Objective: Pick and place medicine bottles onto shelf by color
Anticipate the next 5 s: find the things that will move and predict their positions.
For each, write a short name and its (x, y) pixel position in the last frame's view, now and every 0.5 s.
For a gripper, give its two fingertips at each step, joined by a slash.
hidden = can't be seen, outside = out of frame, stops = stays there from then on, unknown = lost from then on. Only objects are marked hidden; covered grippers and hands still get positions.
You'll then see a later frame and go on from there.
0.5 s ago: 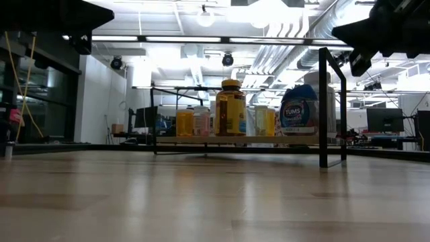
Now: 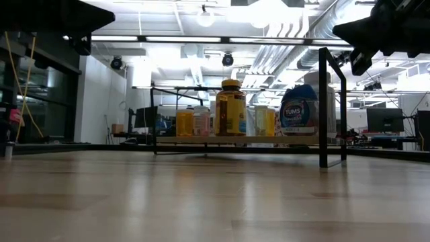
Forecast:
robot's left gripper: (117, 18)/(117, 17) (119, 33)/(119, 33) (118, 40)/(118, 40) (115, 50)/(115, 50) (114, 57)/(114, 57) (115, 57)/(115, 57) (115, 57)/(115, 57) (115, 57)/(115, 57) (115, 56)/(115, 56) (115, 56)/(115, 56) (114, 51)/(114, 51)
robot's right gripper: (332, 30)/(332, 30) (332, 32)/(332, 32) (332, 33)/(332, 33) (332, 38)/(332, 38) (332, 38)/(332, 38) (334, 37)/(334, 37) (344, 42)/(344, 42) (348, 54)/(348, 54) (348, 54)/(348, 54) (345, 50)/(345, 50) (343, 52)/(343, 52)

